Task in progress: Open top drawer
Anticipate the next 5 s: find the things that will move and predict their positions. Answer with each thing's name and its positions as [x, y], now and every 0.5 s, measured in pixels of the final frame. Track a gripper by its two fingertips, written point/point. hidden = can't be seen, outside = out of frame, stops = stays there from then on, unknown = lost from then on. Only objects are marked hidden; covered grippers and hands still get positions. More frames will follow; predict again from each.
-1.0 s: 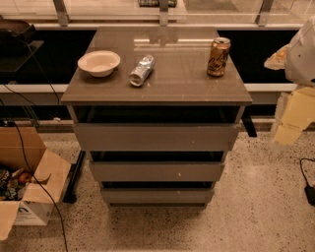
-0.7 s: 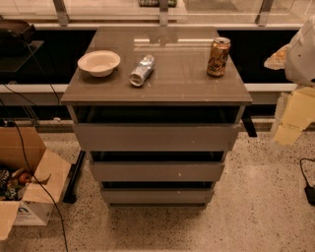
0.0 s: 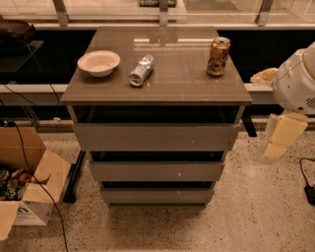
gray drawer: [157, 130] [157, 130] [157, 130] [157, 130] [157, 130] [157, 130] [157, 130] [157, 131] [157, 133] [157, 135] [157, 136]
robot gripper: [251, 80]/[265, 161] [238, 101]/[249, 175] [234, 106]/[243, 178] [224, 114]/[232, 179] [214, 118]/[219, 178] [206, 117]/[208, 171] [200, 119]/[201, 167] [198, 120]/[197, 160] [197, 125]/[196, 146] [197, 128]/[197, 142] [196, 130]/[197, 143]

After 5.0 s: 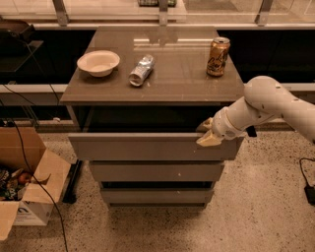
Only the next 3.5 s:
gray drawer: [157, 136] [157, 137] [157, 139] [157, 141] [157, 145] [157, 150] [157, 154] [157, 157]
robot gripper: [196, 130]/[197, 143] [194, 132]/[196, 152] [194, 135]/[198, 158] [195, 140]/[201, 163] [197, 148]/[203, 166] [199, 157]/[205, 171] [201, 162]/[207, 186] [201, 166]/[208, 198]

